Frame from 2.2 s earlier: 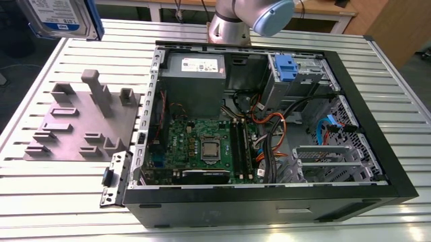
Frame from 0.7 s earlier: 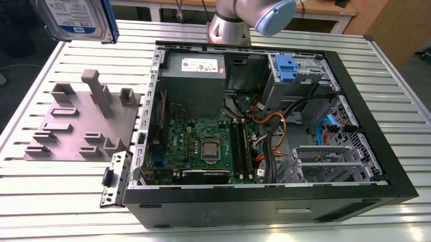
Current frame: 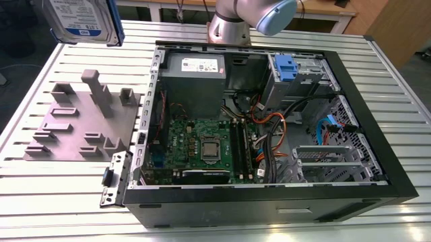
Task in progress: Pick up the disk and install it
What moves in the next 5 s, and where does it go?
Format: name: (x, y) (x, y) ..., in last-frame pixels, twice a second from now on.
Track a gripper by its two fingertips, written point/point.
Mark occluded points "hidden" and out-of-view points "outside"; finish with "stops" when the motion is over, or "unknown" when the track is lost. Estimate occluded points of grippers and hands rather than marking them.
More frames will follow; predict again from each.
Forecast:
hard drive in blue caddy: (77, 7) (79, 10) (83, 13) (87, 16) (92, 20) (96, 24) (102, 27) (105, 30) (108, 34) (113, 37) (126, 37)
black two-finger gripper: outside outside outside outside outside outside outside outside (63, 2)/(70, 0) (69, 7)/(76, 0) (86, 9)/(92, 1)

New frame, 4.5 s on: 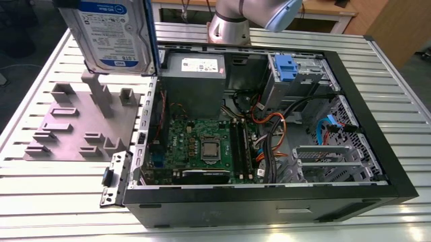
hard drive in blue caddy: (113, 37) (126, 37) (140, 38) (153, 38) (167, 38) (182, 39) (197, 40) (211, 41) (225, 42) (235, 43) (246, 44)
black two-finger gripper: (69, 7)/(76, 0) (86, 9)/(92, 1) (102, 11)/(108, 3) (118, 13)/(123, 5) (135, 14)/(138, 6) (152, 16)/(154, 8) (167, 18)/(169, 10) (184, 20)/(185, 12) (198, 22)/(199, 14) (210, 23)/(210, 15) (224, 24)/(223, 16)

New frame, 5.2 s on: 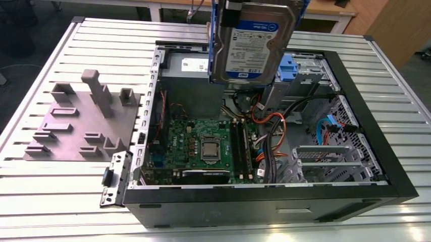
hard drive in blue caddy: (251, 44) (251, 45) (252, 45) (253, 47) (255, 51) (256, 54) (257, 58) (262, 62) (272, 65) (284, 67) (288, 73)
black two-finger gripper: (229, 25)/(228, 17) (230, 25)/(229, 17) (231, 25)/(230, 17) (232, 27)/(230, 18) (233, 32)/(231, 24) (233, 37)/(232, 29) (234, 42)/(233, 34) (239, 46)/(237, 37) (251, 49)/(249, 40) (264, 51)/(261, 42) (268, 58)/(265, 49)

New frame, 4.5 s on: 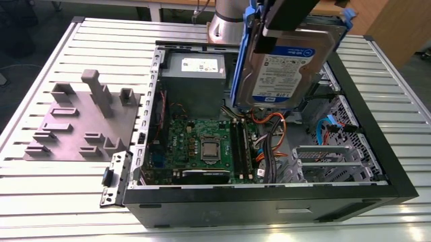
hard drive in blue caddy: (284, 67) (288, 73) (292, 79) (296, 84) (301, 86) (306, 88) (308, 91) (312, 97) (318, 101) (325, 106) (330, 111)
black two-finger gripper: (264, 51)/(261, 42) (268, 58)/(265, 49) (271, 66)/(269, 56) (276, 71)/(273, 62) (281, 74)/(278, 64) (286, 76)/(283, 67) (288, 80)/(285, 70) (294, 87)/(290, 77) (300, 92)/(296, 82) (308, 97)/(304, 87) (314, 104)/(310, 93)

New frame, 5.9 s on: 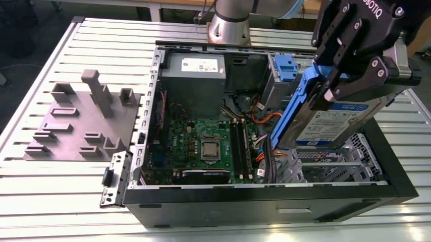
hard drive in blue caddy: (333, 114) (336, 116) (339, 117) (341, 118) (346, 119) (351, 121) (357, 122) (361, 124) (361, 125) stops
black two-finger gripper: (319, 108)/(315, 97) (323, 110)/(318, 99) (326, 111)/(321, 100) (329, 112)/(324, 101) (334, 114)/(329, 103) (340, 116)/(335, 105) (347, 117)/(341, 106) (353, 120)/(347, 108) (354, 122)/(347, 110) stops

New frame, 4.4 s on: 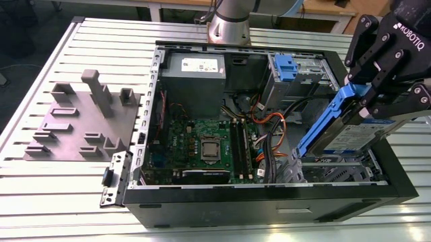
hard drive in blue caddy: (360, 126) (359, 128) (358, 128) (357, 129) (356, 130) (356, 130) (355, 131) stops
black two-finger gripper: (353, 123)/(347, 112) (352, 124)/(346, 113) (352, 125)/(346, 114) (351, 126)/(345, 115) (350, 127)/(344, 115) (349, 128)/(343, 116) (349, 129)/(343, 117) stops

